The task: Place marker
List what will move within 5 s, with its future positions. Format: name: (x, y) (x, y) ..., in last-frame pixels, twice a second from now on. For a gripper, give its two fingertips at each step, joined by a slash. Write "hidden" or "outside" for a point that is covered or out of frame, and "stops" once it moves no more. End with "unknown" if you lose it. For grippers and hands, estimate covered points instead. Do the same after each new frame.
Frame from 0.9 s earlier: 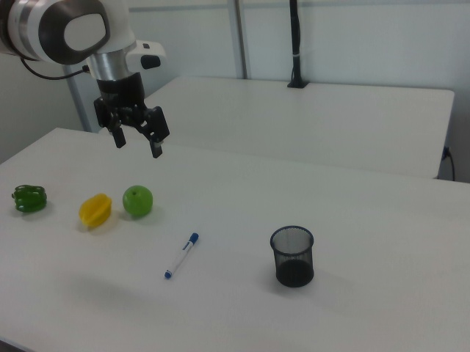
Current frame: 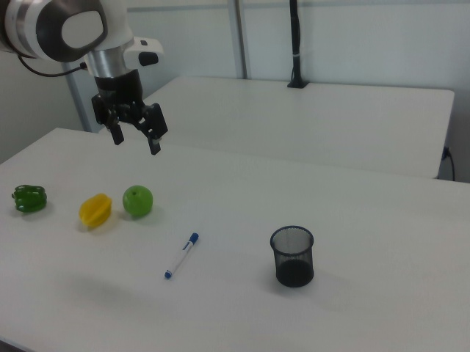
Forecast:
blue and white marker: (181, 256) (181, 256) (181, 256) (181, 256) (181, 256) (181, 256) (181, 252) (180, 243) (167, 212) (162, 178) (206, 176)
gripper: (156, 152)/(122, 143) (160, 149)/(125, 141) (183, 171)/(151, 164) (200, 203)/(169, 196) (204, 231)/(174, 227) (204, 245)/(180, 242) (195, 249)/(186, 249) (194, 244)/(188, 244) (180, 204)/(175, 203) (165, 164)/(158, 163) (204, 152)/(197, 150)

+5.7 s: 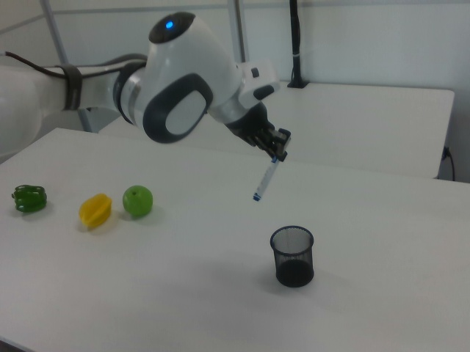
blue and white marker: (269, 174) (281, 194) (292, 214) (298, 230) (297, 240) (295, 249) stops
gripper: (283, 156)/(276, 155) (305, 188)/(299, 186) (310, 207)/(304, 204) (308, 214)/(302, 212) (312, 215)/(296, 209) (312, 204)/(282, 191) (270, 174)/(241, 156) (194, 146)/(173, 123) (142, 130)/(121, 113) (143, 136)/(113, 127) (152, 139)/(118, 133)

